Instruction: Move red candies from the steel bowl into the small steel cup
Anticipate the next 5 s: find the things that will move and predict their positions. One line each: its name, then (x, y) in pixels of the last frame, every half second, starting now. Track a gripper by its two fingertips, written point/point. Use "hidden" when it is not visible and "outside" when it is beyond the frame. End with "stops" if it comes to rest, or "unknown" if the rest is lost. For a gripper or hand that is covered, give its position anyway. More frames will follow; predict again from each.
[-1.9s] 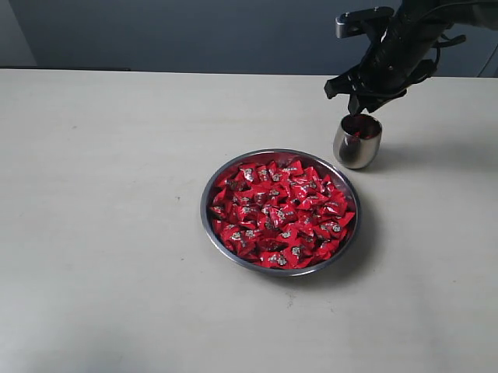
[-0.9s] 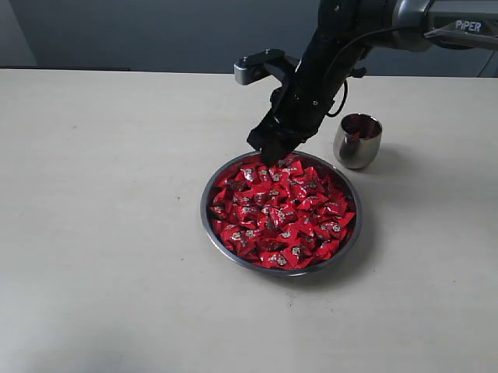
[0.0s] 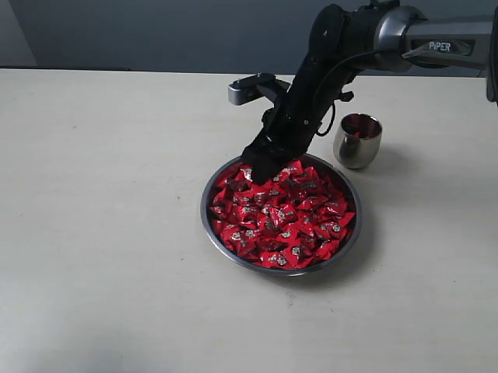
red wrapped candy: (262, 189) (262, 189) (262, 189) (262, 189) (262, 189) (262, 189) (262, 193) (262, 194) (278, 153) (359, 96) (352, 118)
robot's right gripper: (253, 183)/(266, 175) (254, 191)/(266, 184) (252, 191)/(264, 183) (255, 188)/(260, 185) (252, 190)/(264, 183) (249, 194)/(262, 187) (252, 197)/(260, 193) (257, 195)/(258, 195) (264, 158)/(264, 158) (359, 86)/(360, 86) (356, 106)/(356, 106)

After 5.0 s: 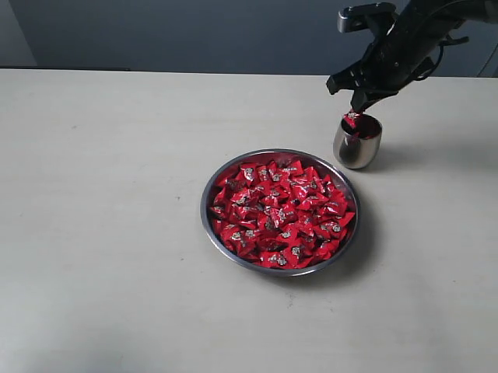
red wrapped candy: (352, 118) (355, 122) (363, 129) (363, 129) (363, 129) (363, 129) (363, 129) (363, 129) hidden hidden hidden
robot's right gripper: (356, 106)/(356, 106) (358, 110)/(361, 110) (343, 117)/(363, 113) (308, 106)/(327, 107) (267, 154)/(285, 147) (258, 177)/(276, 168) (248, 116)/(267, 106) (250, 94)/(269, 82) (301, 137)/(324, 124) (289, 137)/(312, 134) (238, 198)/(259, 191)

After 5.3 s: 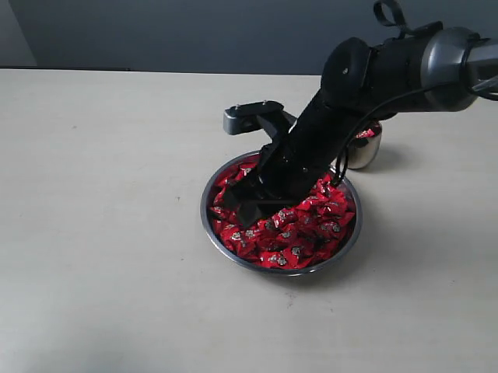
red wrapped candy: (234, 235) (234, 235) (234, 235) hidden hidden hidden (300, 133) (359, 115) (364, 117) (358, 122) (354, 125)
robot's right gripper: (235, 226)/(256, 217) (227, 248)/(247, 235) (225, 245)/(245, 233) (229, 253)/(248, 240) (232, 248)/(244, 240) (228, 197)/(240, 189) (313, 104)/(327, 100) (363, 101)/(376, 98) (359, 122)/(371, 118) (358, 121)/(370, 118) (354, 122)/(374, 117)

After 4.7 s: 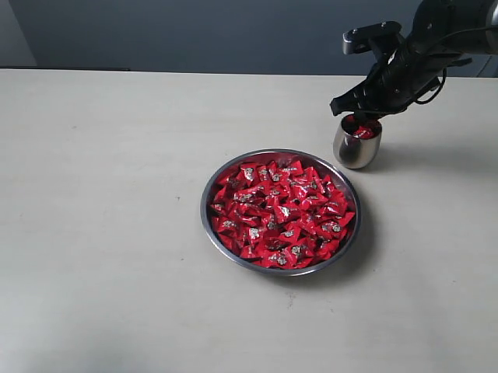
robot's right gripper: (358, 121)/(370, 118) (354, 122)/(374, 116) (333, 89)/(354, 87) (293, 128)/(313, 123) (294, 170)/(314, 166) (306, 178)/(325, 172) (303, 176)/(322, 170) (300, 180)/(319, 175) (298, 193)/(316, 187) (293, 197)/(316, 190) (302, 195)/(307, 194)

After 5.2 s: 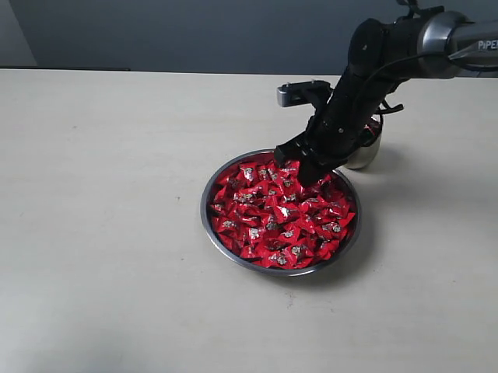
red wrapped candy: (309, 185) (320, 144) (350, 99) (368, 100) (361, 116) (363, 125) stops
robot's right gripper: (301, 184)/(306, 183) (309, 148)/(314, 146) (357, 88)/(363, 86) (361, 106)/(367, 105) (361, 112)/(367, 111) (351, 119)/(375, 113) (351, 118)/(375, 111) (339, 98)/(376, 91) (261, 163)/(285, 154) (264, 176)/(286, 165) (267, 186)/(289, 175)

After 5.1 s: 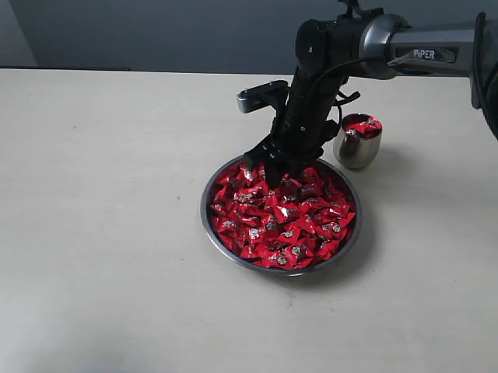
red wrapped candy: (286, 183) (286, 185) (285, 185) (284, 184) (288, 158) (334, 115) (350, 116) (356, 129) stops
robot's right gripper: (267, 187)/(289, 177) (266, 190)/(288, 180) (266, 193)/(288, 183) (273, 190)/(282, 186) (274, 163)/(283, 158) (324, 111)/(334, 106) (354, 108)/(365, 104) (349, 134)/(359, 130) (343, 136)/(365, 128) (344, 130)/(368, 122) (347, 116)/(372, 108)

